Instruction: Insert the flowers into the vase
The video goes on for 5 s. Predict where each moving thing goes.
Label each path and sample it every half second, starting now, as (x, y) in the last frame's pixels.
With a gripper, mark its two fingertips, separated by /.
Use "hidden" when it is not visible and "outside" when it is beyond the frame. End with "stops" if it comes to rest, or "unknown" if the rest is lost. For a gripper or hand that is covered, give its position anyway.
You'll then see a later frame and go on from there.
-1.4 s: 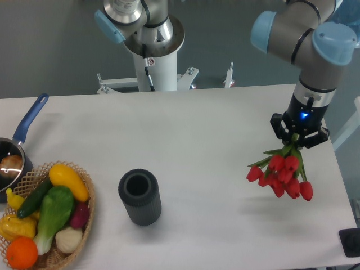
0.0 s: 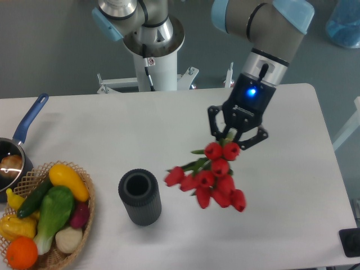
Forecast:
red tulip bouquet: (210, 174) (173, 163) (136, 152) (109, 147) (99, 156) (98, 165) (101, 171) (107, 175) (113, 176) (116, 178) (119, 179)
gripper: (223, 161)/(221, 160) (182, 154)/(177, 151) (153, 147)/(149, 142) (122, 153)/(118, 148) (117, 165)/(112, 157) (115, 174)/(110, 166) (117, 177)/(112, 168) (123, 182)/(118, 173) (129, 186)/(122, 176) (132, 186)/(123, 173) (139, 188)/(126, 167)

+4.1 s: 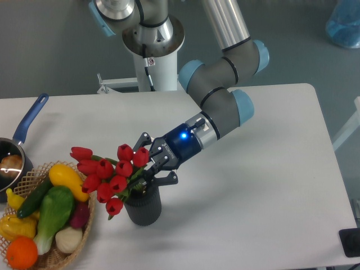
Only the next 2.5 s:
red tulip bouquet: (113, 177) (116, 178) (120, 179) stops
gripper: (129, 186)/(122, 175) (132, 187)/(123, 173) (141, 188)/(126, 166) (165, 188)/(143, 161) (224, 177)/(195, 155) (283, 166)/(251, 150)

